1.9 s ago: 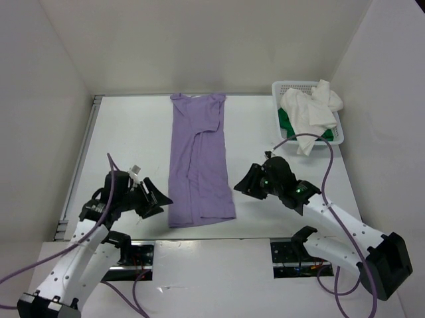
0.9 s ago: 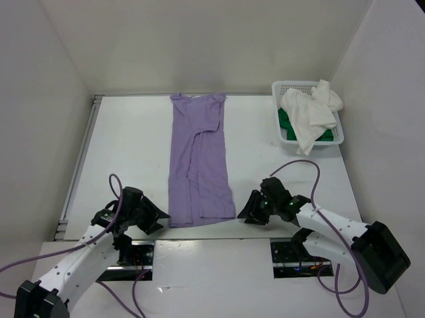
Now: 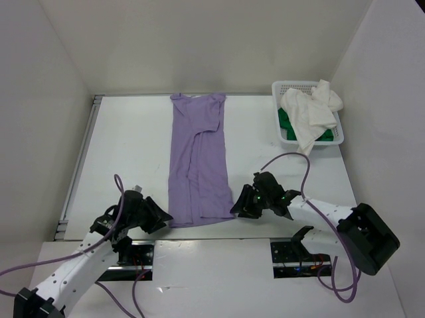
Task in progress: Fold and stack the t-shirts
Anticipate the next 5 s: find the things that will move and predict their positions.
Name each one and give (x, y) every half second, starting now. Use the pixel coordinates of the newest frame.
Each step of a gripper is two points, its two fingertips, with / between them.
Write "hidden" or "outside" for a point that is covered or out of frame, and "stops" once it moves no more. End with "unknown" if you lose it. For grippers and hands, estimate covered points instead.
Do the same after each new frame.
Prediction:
purple t-shirt: (199, 161) (199, 161) (199, 163) (200, 159) (200, 147) (199, 143) (200, 140) stops
robot's left gripper: (165, 224)/(171, 217) (172, 224)/(177, 219) (173, 222)/(173, 222) (181, 215)/(181, 215) (170, 168)/(170, 168) (173, 145)/(173, 145) (172, 143)/(176, 141) (170, 136)/(177, 132) (165, 166)/(174, 160) (166, 175)/(174, 168) (169, 179)/(176, 173)
robot's right gripper: (231, 211)/(238, 215) (230, 210)/(235, 213) (232, 213)/(232, 213) (226, 211)/(226, 211) (229, 163)/(229, 163) (231, 143)/(231, 143) (227, 143)/(227, 143) (230, 135)/(231, 135) (233, 164)/(238, 166) (231, 173)/(238, 176) (226, 174)/(232, 177)

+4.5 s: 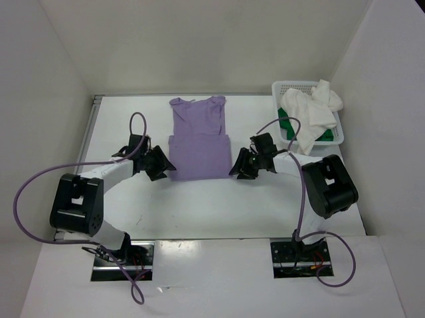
purple t-shirt: (200, 139) (200, 139) (199, 140) (201, 153) (202, 156) (199, 148) stops
robot's left gripper: (167, 175)/(175, 169) (170, 178)/(176, 173) (175, 177)/(176, 176) (177, 200)/(177, 200) (176, 173)/(176, 173) (170, 135)/(170, 135) (167, 128)/(176, 120) (169, 129)/(175, 124) (166, 154)/(179, 145) (164, 156)/(177, 147) (170, 145)/(181, 138)
robot's right gripper: (230, 174)/(237, 177) (226, 174)/(232, 176) (228, 175)/(229, 175) (232, 197)/(232, 197) (231, 162)/(231, 162) (225, 127)/(225, 127) (220, 124)/(221, 124) (223, 121)/(223, 121) (212, 128)/(212, 128) (206, 119)/(214, 121) (226, 110)/(235, 112)

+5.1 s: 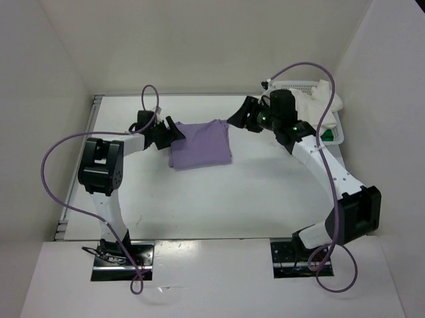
purple t-shirt: (199, 145) (199, 141) (170, 137) (142, 132) (114, 128) stops
white t-shirt: (311, 113) (311, 113) (311, 113) (311, 113) (311, 113) (311, 113) (311, 113) (310, 113) (310, 113) (303, 110) (274, 118)
robot's left gripper: (173, 144)/(184, 138) (181, 137)/(181, 137) (111, 123)/(111, 123) (92, 132)/(99, 118) (86, 148)/(94, 130) (96, 140)/(106, 123) (176, 144)/(192, 140) (183, 170)/(199, 169) (184, 175)/(200, 174) (184, 174)/(200, 173) (171, 164)/(186, 158)
robot's right gripper: (228, 120)/(238, 123) (240, 155)/(250, 158) (240, 163)/(249, 166) (236, 167)/(246, 171) (235, 167)/(248, 171) (238, 167)/(246, 169) (259, 116)/(259, 116) (291, 121)/(304, 128) (296, 122)/(297, 122) (300, 98)/(300, 98) (268, 76)/(268, 76)

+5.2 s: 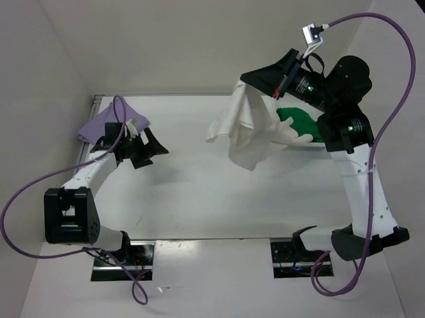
white t-shirt: (254, 127) (214, 157) (211, 173) (210, 182) (210, 182) (210, 182) (212, 180) (216, 178) (224, 177) (230, 178) (214, 158)
robot's left gripper: (154, 161)/(168, 152) (149, 150)/(163, 139) (152, 158)/(167, 150) (147, 168)/(163, 160) (155, 174)/(161, 170) (150, 182)/(159, 173) (147, 182)/(156, 173) (156, 180)/(166, 173) (177, 187)/(191, 183) (182, 194)/(194, 191) (196, 198)/(196, 198)
robot's right gripper: (242, 75)/(242, 75) (233, 76)/(233, 76) (240, 124)/(240, 124) (225, 142)/(225, 142) (173, 207)/(187, 201) (163, 202)/(177, 192) (173, 201)/(176, 198) (198, 164)/(198, 164) (243, 158)/(243, 158) (259, 155)/(259, 155) (256, 155)/(256, 155)

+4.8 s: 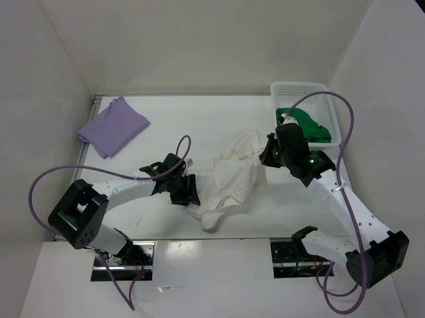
white t-shirt: (230, 179) (191, 129) (188, 141) (204, 169) (213, 178) (213, 178) (213, 176) (207, 166) (203, 158) (206, 157) (208, 155)
robot's left gripper: (190, 204)/(199, 203) (164, 130)/(164, 130) (123, 90)/(123, 90) (134, 145)/(146, 136) (148, 156)/(164, 149) (149, 159)/(159, 152) (156, 157)/(156, 157) (129, 133)/(129, 133) (127, 138)/(127, 138) (131, 149)/(131, 149) (131, 152)/(131, 152)
robot's right gripper: (261, 157)/(261, 157) (238, 110)/(238, 110) (235, 59)/(235, 59) (269, 146)/(269, 146) (263, 162)/(272, 166) (249, 195)/(256, 200) (240, 200)/(247, 206) (232, 172)/(232, 172) (233, 126)/(242, 130) (214, 200)/(222, 203) (220, 189)/(220, 189)

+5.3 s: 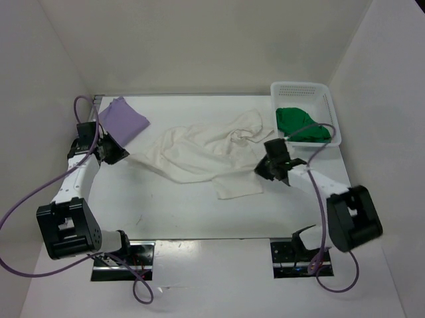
white t-shirt: (209, 154) (209, 154) (209, 154) (209, 154) (209, 154) (209, 154) (209, 154) (209, 154) (209, 154) (211, 148) (212, 142)
robot's left gripper: (127, 154)/(127, 153) (120, 169)/(131, 159) (127, 178)/(130, 173) (124, 173)/(126, 167) (126, 166)/(126, 166) (130, 168)/(130, 168) (136, 170)/(136, 170) (136, 172)/(136, 172) (135, 171)/(135, 171) (135, 171)/(135, 171) (114, 86)/(114, 86)
robot's right gripper: (255, 171)/(255, 171) (262, 186)/(268, 191) (261, 188)/(266, 192) (260, 188)/(264, 192) (260, 189)/(265, 193) (275, 185)/(280, 190) (270, 180)/(275, 185) (268, 179)/(272, 183) (270, 181)/(270, 181) (270, 174)/(270, 174) (304, 81)/(304, 81)

